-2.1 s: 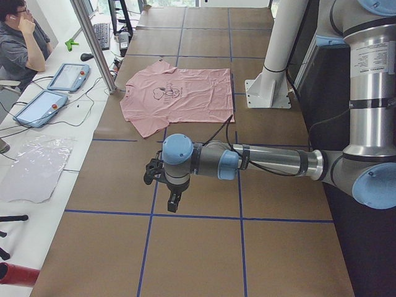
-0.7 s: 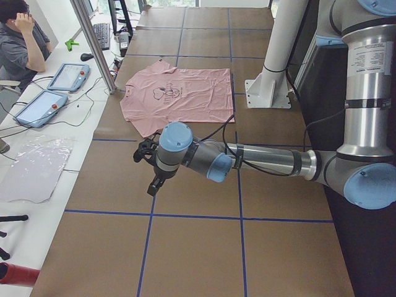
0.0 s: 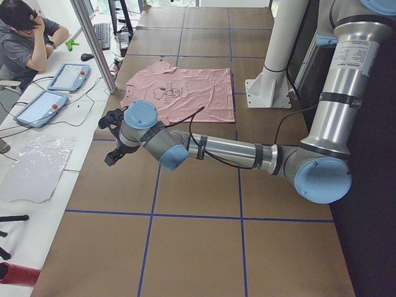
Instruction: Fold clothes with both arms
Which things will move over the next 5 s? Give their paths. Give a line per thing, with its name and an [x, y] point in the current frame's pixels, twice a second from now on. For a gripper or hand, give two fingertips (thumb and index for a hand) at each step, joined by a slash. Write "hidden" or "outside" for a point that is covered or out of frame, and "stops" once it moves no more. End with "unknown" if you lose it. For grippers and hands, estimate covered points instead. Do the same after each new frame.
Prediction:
hand on the left: [35, 23]/[35, 18] [33, 22]/[34, 16] [31, 20]/[33, 14] [29, 19]/[32, 12] [27, 19]/[31, 10] [27, 19]/[30, 11] [26, 20]/[28, 13] [22, 21]/[23, 16] [18, 24]/[15, 18] [23, 24]/[23, 18] [23, 23]/[23, 17]
robot's left gripper: [113, 162]/[132, 149] [118, 151]/[135, 138] stops
robot's right gripper: [172, 4]/outside [163, 23]/[163, 18] [158, 46]/[159, 42] [158, 57]/[160, 53] [159, 62]/[161, 58] [160, 63]/[161, 60] [160, 63]/[161, 59] [160, 63]/[161, 60] [160, 61]/[160, 61] [159, 58]/[159, 58] [156, 63]/[156, 62]

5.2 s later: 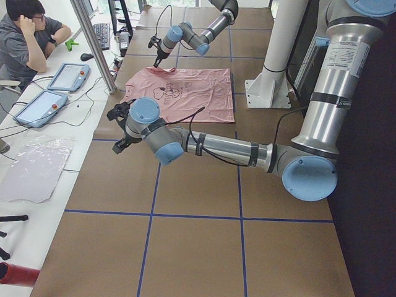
hand on the left: [23, 23]/[22, 16] [24, 24]/[25, 18] [25, 24]/[27, 20] [24, 24]/[26, 19] [21, 22]/[20, 16] [19, 21]/[17, 15] [17, 22]/[14, 15] [29, 23]/[27, 17] [42, 24]/[40, 19] [49, 25]/[48, 20] [51, 25]/[49, 21]
robot's left gripper: [120, 150]/[137, 137] [120, 150]/[137, 137] [127, 143]/[142, 130] [137, 131]/[144, 120] [143, 132]/[145, 124] [143, 140]/[145, 132] [145, 141]/[147, 134] [145, 136]/[146, 135] [146, 124]/[146, 124] [154, 104]/[154, 104] [154, 103]/[154, 102]
robot's right gripper: [155, 67]/[156, 67] [154, 72]/[156, 67] [149, 64]/[152, 56] [154, 41]/[154, 34] [158, 34]/[158, 28] stops

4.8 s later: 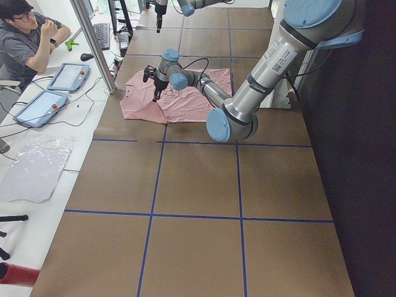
hand on the left: [50, 25]/[48, 20] [51, 25]/[49, 22] [51, 25]/[49, 21] [55, 27]/[54, 23] [60, 31]/[63, 28] [61, 41]/[64, 39] stops
hand on the right: [46, 50]/[43, 53] [46, 50]/[43, 53] [46, 50]/[43, 53] [45, 48]/[43, 52] [46, 45]/[45, 49] [59, 41]/[62, 45] [62, 40]/[66, 44] stops
robot's left gripper: [155, 102]/[155, 102] [154, 101]/[156, 95] [166, 93]/[170, 82] [194, 95]/[198, 83] [219, 108]/[219, 96] [227, 118]/[227, 110] [228, 121]/[228, 114] [229, 123]/[229, 117] [231, 121]/[231, 119] stops
robot's right gripper: [159, 34]/[158, 28] [160, 37]/[160, 31] [174, 50]/[176, 45] [207, 59]/[209, 54] [225, 64]/[227, 60] stops

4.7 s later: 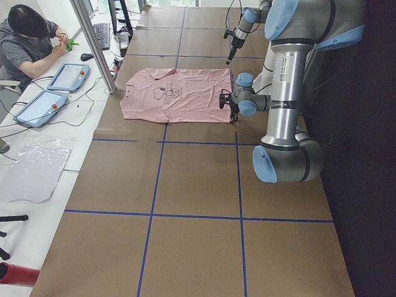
robot's left gripper: [231, 123]/[231, 118] [231, 124]/[231, 119] [231, 121]/[231, 121] [231, 119]/[231, 118] [231, 117]/[231, 117] [228, 117]/[228, 117] [227, 117]/[227, 116] [226, 116]/[226, 116] [225, 116]/[225, 115] [225, 115]/[225, 115] [223, 109]/[223, 109]
robot's right gripper: [227, 65]/[229, 60] [227, 65]/[229, 60] [227, 65]/[229, 60] [227, 65]/[229, 60] [227, 66]/[228, 62] [227, 68]/[227, 64] [226, 69]/[226, 65] [225, 71]/[226, 67] [225, 72]/[226, 69] [225, 71]/[225, 71] [225, 66]/[225, 66]

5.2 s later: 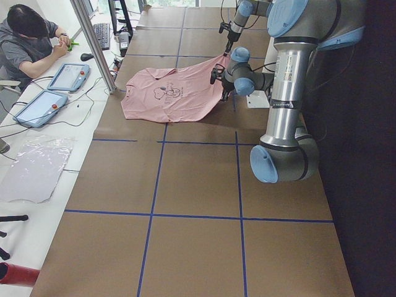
pink T-shirt: [175, 92] [174, 92] [172, 91] [170, 91] [167, 92] [166, 93] [165, 93] [165, 93] [165, 93] [164, 94] [164, 97]
robot's left gripper: [222, 101]/[222, 101] [221, 74]/[221, 74] [202, 78]/[202, 77] [177, 84]/[177, 83] [156, 92]/[156, 92] [137, 105]/[137, 104] [133, 109]/[139, 102] [155, 113]/[162, 103] [175, 120]/[179, 112] [184, 120]/[187, 113] [187, 117]/[187, 116]
robot's right gripper: [225, 57]/[225, 57] [226, 38]/[226, 38] [212, 36]/[212, 36] [189, 43]/[189, 43] [172, 52]/[172, 52] [156, 60]/[157, 58] [153, 60]/[156, 53] [159, 56]/[162, 48] stops

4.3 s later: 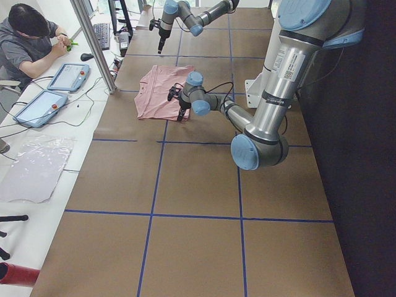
pink T-shirt: [165, 93] [164, 96] [163, 98] [163, 100] [157, 106] [151, 112] [148, 114] stops
robot's left gripper: [179, 121]/[183, 113] [186, 119]/[188, 114] [185, 117]/[185, 117] [167, 126]/[167, 126] [136, 135]/[136, 135] [120, 141]/[120, 140] [117, 138]/[124, 131] [117, 136]/[127, 126] stops
robot's right gripper: [160, 55]/[162, 47] [160, 55]/[163, 47] [160, 55]/[163, 47] [161, 56]/[164, 48] [162, 57]/[165, 50] [163, 60]/[166, 53] [166, 73]/[169, 67] [166, 85]/[169, 80] [167, 90]/[169, 85] stops

